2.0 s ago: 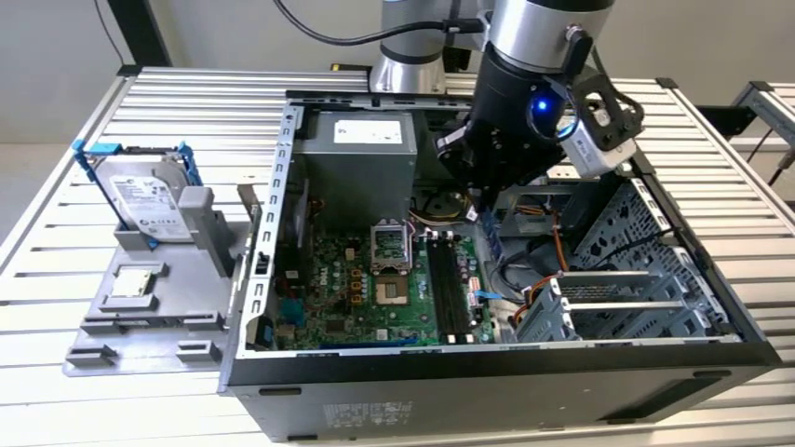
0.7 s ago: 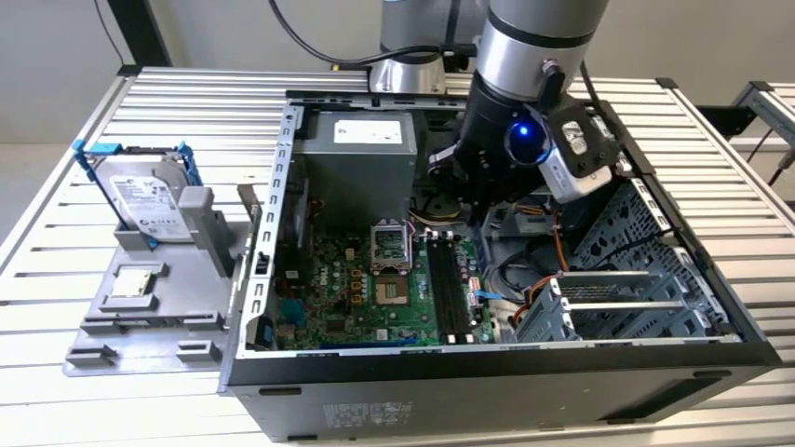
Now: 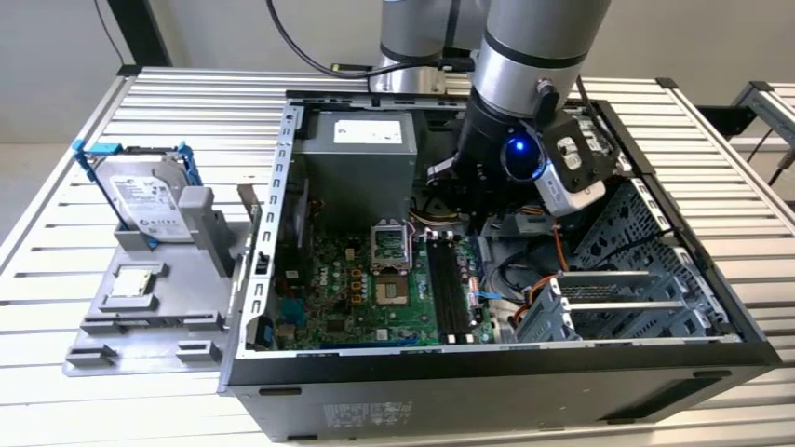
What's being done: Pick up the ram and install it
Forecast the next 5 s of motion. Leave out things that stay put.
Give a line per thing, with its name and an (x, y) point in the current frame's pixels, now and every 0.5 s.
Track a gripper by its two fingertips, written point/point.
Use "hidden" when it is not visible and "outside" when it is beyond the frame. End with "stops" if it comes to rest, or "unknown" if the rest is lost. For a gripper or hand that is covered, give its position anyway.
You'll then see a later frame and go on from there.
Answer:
blue RAM stick: (477, 248) (475, 255) (472, 262) (469, 268) (467, 273) (466, 277) stops
gripper: (468, 230)/(468, 230) (468, 239)/(468, 239) (467, 248)/(467, 248) (465, 254)/(465, 254) (463, 259)/(463, 259) (462, 263)/(462, 263) (460, 268)/(460, 268) stops

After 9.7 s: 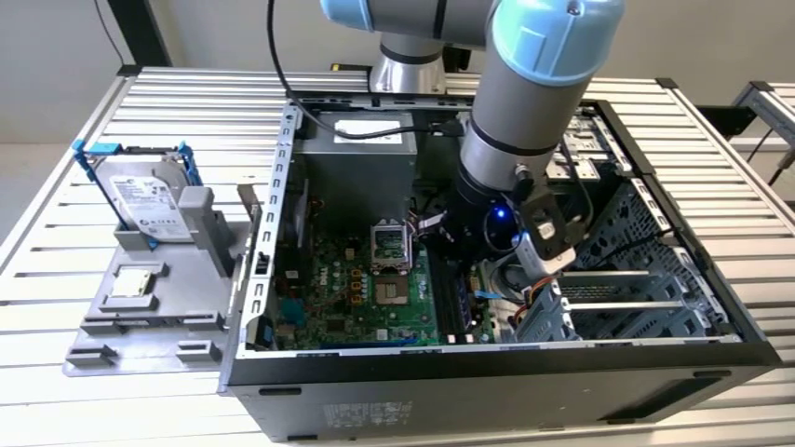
gripper: (456, 273)/(456, 273) (456, 275)/(456, 275) (455, 275)/(455, 275) (479, 271)/(433, 271) (491, 268)/(423, 268) (496, 258)/(426, 258) (498, 253)/(427, 253) (460, 259)/(460, 259) stops

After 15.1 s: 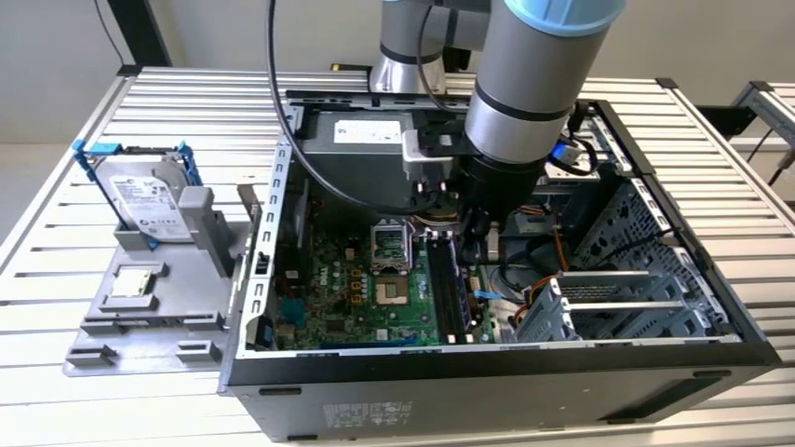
gripper: (461, 263)/(461, 263) (461, 264)/(461, 264) (460, 267)/(460, 267) (458, 271)/(458, 271) (457, 275)/(457, 275) (459, 269)/(459, 269) (462, 263)/(462, 263) (463, 259)/(463, 259) (466, 250)/(466, 250) (470, 240)/(470, 240) (471, 238)/(471, 238)

